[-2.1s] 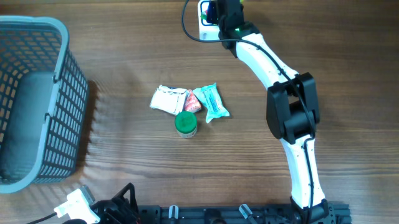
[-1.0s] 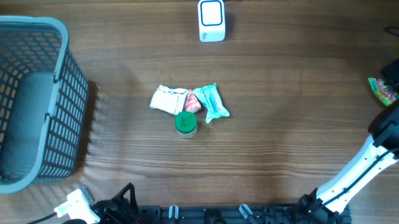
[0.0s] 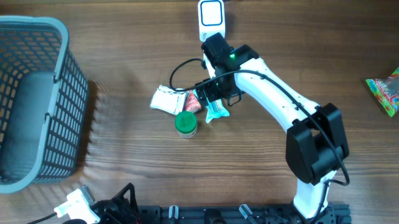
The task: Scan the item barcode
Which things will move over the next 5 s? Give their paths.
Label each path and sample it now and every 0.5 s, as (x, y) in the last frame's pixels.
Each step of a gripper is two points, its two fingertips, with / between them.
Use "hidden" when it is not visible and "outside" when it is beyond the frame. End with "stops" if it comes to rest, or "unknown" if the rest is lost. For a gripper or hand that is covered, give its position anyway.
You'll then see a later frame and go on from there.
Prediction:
teal wipes packet: (211, 103) (208, 105) (204, 108) (211, 91) (204, 89) (227, 72) (222, 41) (273, 45) (358, 85) stops
robot's right gripper: (202, 101)/(228, 93) (199, 105)/(219, 95) (216, 99)/(218, 98) (208, 88)/(209, 89) (201, 88)/(201, 87) (226, 69)/(227, 68) (215, 18)/(216, 17) (292, 31)/(294, 32) (333, 48)/(360, 70) (186, 107)/(218, 103) (170, 120)/(200, 117)

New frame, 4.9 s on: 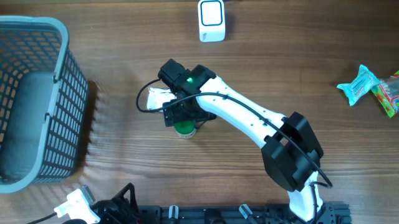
green-lidded jar: (185, 125) (191, 129) (206, 126) (224, 97) (224, 66) (223, 69) (223, 72) (223, 73) (223, 72) (223, 71) (239, 66)
robot's right gripper: (172, 123)/(201, 118) (175, 128)/(195, 127) (195, 125)/(213, 127) (214, 117)/(233, 119) (207, 24)/(228, 22) (200, 1)/outside (264, 19)/(295, 18) (215, 54)/(242, 57) (209, 59)/(237, 61) (208, 68)/(235, 68) (211, 73)/(234, 72)

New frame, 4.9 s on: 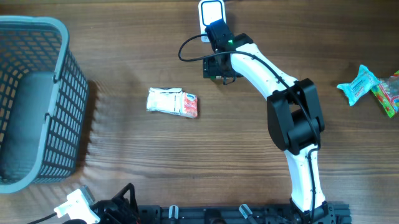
colorful candy bag: (388, 91) (388, 91) (388, 91) hidden hidden (391, 100) stops
green-lidded jar: (223, 70) (304, 51) hidden (380, 68) stops
small red packet: (190, 105) (190, 105) (190, 105) (190, 105) hidden hidden hidden hidden (206, 108) (200, 128) (198, 146)
white pouch: (165, 101) (165, 101) (165, 101) (165, 101) (165, 101) (166, 102) (172, 106) stops
robot's right gripper: (209, 72)/(232, 72) (288, 50)/(313, 57) (367, 59)/(386, 75) outside/(392, 16) (185, 103)/(213, 98) (184, 104)/(203, 97) (189, 120)/(209, 99) (207, 129)/(223, 109) (199, 123)/(204, 114) (208, 127)/(209, 126) (184, 137)/(185, 138)

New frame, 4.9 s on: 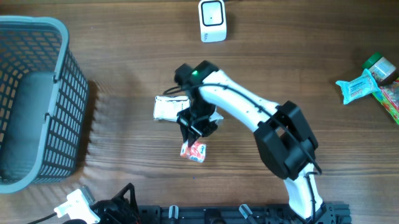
small red packet: (193, 151) (212, 131) (210, 91) hidden (214, 9) hidden (358, 65) (352, 65) stops
robot's right gripper: (188, 146)/(189, 147) (207, 129)/(207, 130) (207, 67)/(208, 68) (204, 6)/(205, 7) (205, 13)/(206, 14) (340, 27)/(341, 29) (363, 10)/(376, 38) (188, 100)/(213, 89) (173, 118)/(187, 95) (154, 144)/(159, 115) (153, 143)/(160, 113)

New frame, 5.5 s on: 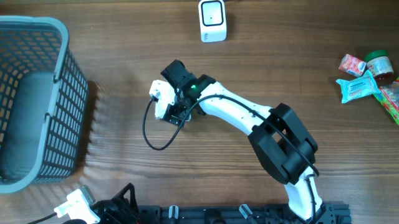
white pouch: (172, 109) (172, 107) (172, 107) (172, 108) (173, 108) (193, 91) hidden (224, 5) (237, 5) (274, 16) (320, 46)
robot's right gripper: (170, 119)/(178, 93) (168, 124)/(174, 98) (163, 111)/(170, 84) (166, 118)/(171, 97) (163, 112)/(172, 102) (183, 89)/(192, 89) (215, 36)/(224, 27) outside (200, 6)/outside (292, 11)/(300, 5) (329, 49)/(341, 56)

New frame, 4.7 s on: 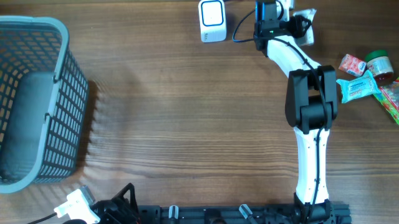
green-lidded jar: (379, 66) (389, 67) (385, 70) stops
small red packet: (352, 65) hidden (358, 71) stops
white pouch: (304, 27) (332, 59) stops
robot's left gripper: (103, 201)/(131, 186) (103, 201)/(131, 186) (103, 201)/(131, 186) (103, 201)/(131, 186) (103, 201)/(131, 186) (103, 201)/(131, 186) (103, 201)/(131, 186) (102, 197)/(130, 183) (94, 123)/(118, 114) (97, 124)/(128, 118) (100, 120)/(133, 118)
robot's right gripper: (299, 25)/(310, 23) (324, 43)/(345, 59) outside/(376, 6) (336, 146)/(383, 148) (330, 149)/(387, 136) (289, 117)/(330, 105) (276, 119)/(309, 111) stops

